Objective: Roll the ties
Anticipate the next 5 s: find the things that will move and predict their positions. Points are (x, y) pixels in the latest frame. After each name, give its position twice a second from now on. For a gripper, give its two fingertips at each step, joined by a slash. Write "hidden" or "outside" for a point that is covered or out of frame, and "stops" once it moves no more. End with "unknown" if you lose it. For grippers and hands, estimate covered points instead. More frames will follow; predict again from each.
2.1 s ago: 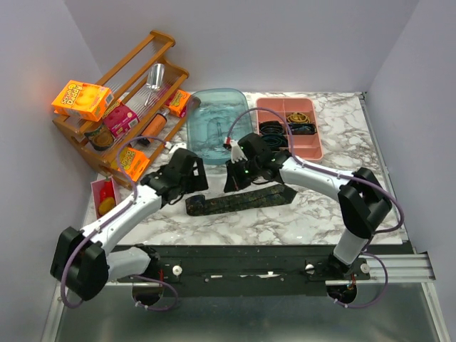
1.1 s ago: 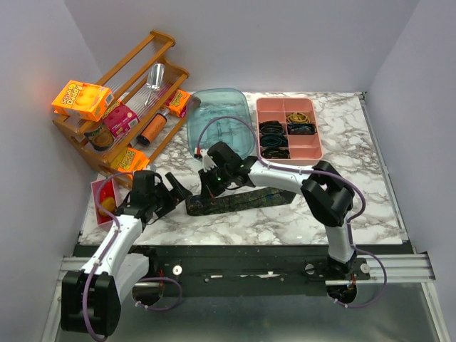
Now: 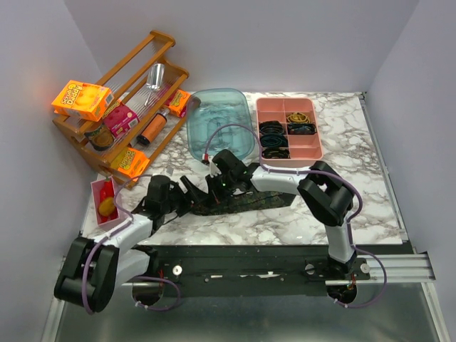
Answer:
robot's left gripper: (197, 204)/(208, 194) (199, 196)/(213, 187) (185, 200)/(201, 191) (178, 203)/(194, 193) (181, 203)/(193, 195) (180, 203)/(194, 194) (184, 205)/(195, 198) (189, 203)/(195, 200) (191, 201)/(194, 200) (195, 200)/(199, 199) (200, 198)/(204, 198)
robot's right gripper: (208, 204)/(208, 204) (212, 197)/(212, 197) (208, 199)/(208, 199) (206, 197)/(206, 197) (201, 193)/(201, 193) (201, 199)/(201, 199) (201, 200)/(201, 200) (201, 202)/(201, 202) (202, 202)/(202, 202) (203, 204)/(203, 204) (205, 205)/(205, 205)

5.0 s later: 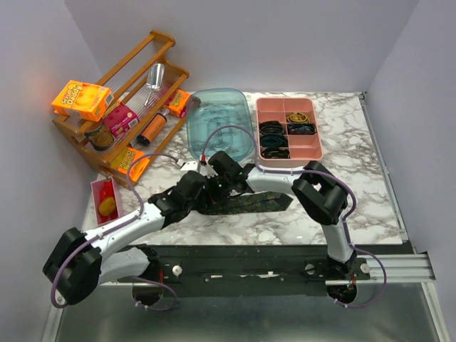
dark patterned tie: (243, 202) (243, 203) (242, 204) (240, 202) (237, 197) (238, 195) (241, 193) (244, 196) stops
robot's left gripper: (199, 198)/(204, 198) (199, 200)/(204, 200) (197, 202)/(202, 202) (196, 200)/(201, 201) (193, 202)/(198, 202) (193, 201)/(198, 202) (196, 200)/(201, 201) (206, 199)/(214, 202) (204, 195)/(223, 202) (191, 188)/(215, 187) (186, 201)/(205, 194)
robot's right gripper: (205, 205)/(205, 205) (208, 203)/(208, 203) (216, 207)/(216, 207) (213, 209)/(213, 209) (213, 205)/(213, 205) (220, 203)/(220, 203) (242, 193)/(242, 193) (250, 190)/(250, 190) (250, 191)/(250, 191) (229, 188)/(229, 188) (214, 195)/(214, 195)

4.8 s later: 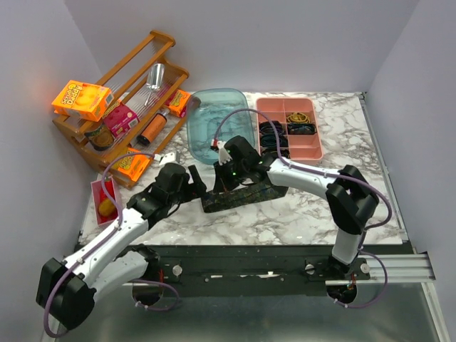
robot's left gripper: (184, 192)/(205, 186) (190, 203)/(208, 196) (197, 206)/(213, 199) (206, 204)/(216, 198) (211, 203)/(216, 199) (212, 202)/(215, 201) (214, 200)/(218, 199) (214, 197)/(219, 198) (214, 194)/(219, 195) (212, 194)/(217, 195) (208, 194)/(213, 195)
robot's right gripper: (215, 190)/(215, 190) (216, 195)/(216, 195) (220, 197)/(220, 197) (221, 196)/(221, 196) (221, 196)/(221, 196) (222, 197)/(222, 197) (225, 197)/(225, 197) (226, 198)/(226, 198) (227, 200)/(227, 200) (223, 201)/(223, 201) (228, 201)/(228, 201)

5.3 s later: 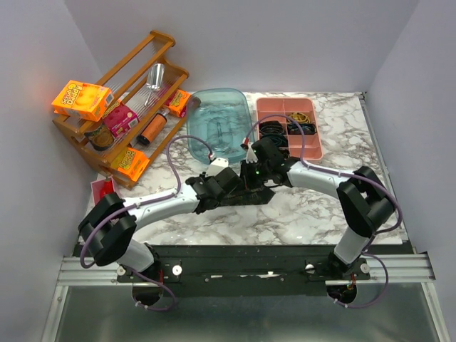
robot's left gripper: (204, 195)/(209, 196) (202, 195)/(207, 196) (211, 197)/(215, 200) (212, 193)/(229, 201) (206, 185)/(229, 190) (186, 188)/(206, 182) (193, 192)/(210, 186) (199, 194)/(214, 189) (209, 198)/(219, 194) (217, 198)/(221, 196) (215, 196)/(219, 195)
robot's right gripper: (236, 189)/(236, 189) (251, 185)/(251, 185) (253, 186)/(253, 186) (254, 186)/(254, 186) (245, 183)/(245, 183) (214, 190)/(214, 190) (219, 192)/(219, 192) (226, 194)/(226, 194) stops

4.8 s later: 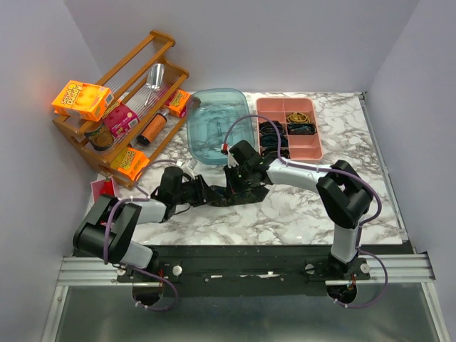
dark patterned tie: (238, 195) (233, 192) (233, 191) (230, 192) (220, 191) stops
robot's left gripper: (216, 197)/(220, 196) (212, 193)/(217, 192) (212, 190)/(218, 190) (213, 189)/(219, 190) (202, 187)/(209, 189) (202, 187)/(207, 190) (210, 187)/(214, 191) (212, 188)/(220, 195) (215, 184)/(231, 193) (197, 178)/(219, 180) (193, 182)/(211, 178)
robot's right gripper: (227, 194)/(227, 194) (228, 195)/(228, 195) (229, 197)/(229, 197) (229, 200)/(229, 200) (243, 188)/(243, 188) (255, 192)/(255, 192) (257, 194)/(257, 194) (258, 194)/(258, 194) (258, 192)/(258, 192) (237, 181)/(237, 181) (222, 183)/(222, 183)

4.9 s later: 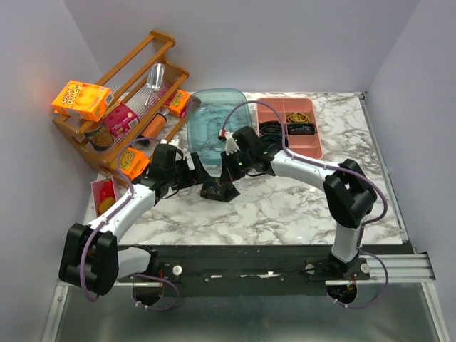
dark patterned tie: (219, 190) (217, 190) (214, 190) (214, 190) (214, 187) (212, 181) (214, 178) (217, 178) (217, 179) stops
robot's left gripper: (191, 181)/(210, 176) (196, 185)/(212, 180) (198, 189)/(214, 185) (211, 189)/(218, 187) (213, 188)/(217, 187) (211, 180)/(215, 179) (216, 174)/(219, 175) (218, 177)/(222, 177) (218, 176)/(222, 177) (219, 177)/(222, 178) (222, 177)/(225, 179)
robot's right gripper: (221, 180)/(221, 180) (222, 187)/(222, 187) (223, 190)/(223, 190) (223, 191)/(223, 191) (224, 190)/(224, 190) (225, 175)/(237, 169) (224, 179)/(233, 170) (223, 181)/(227, 172) (224, 190)/(226, 184) (233, 177)/(235, 170) (235, 179)/(232, 173)

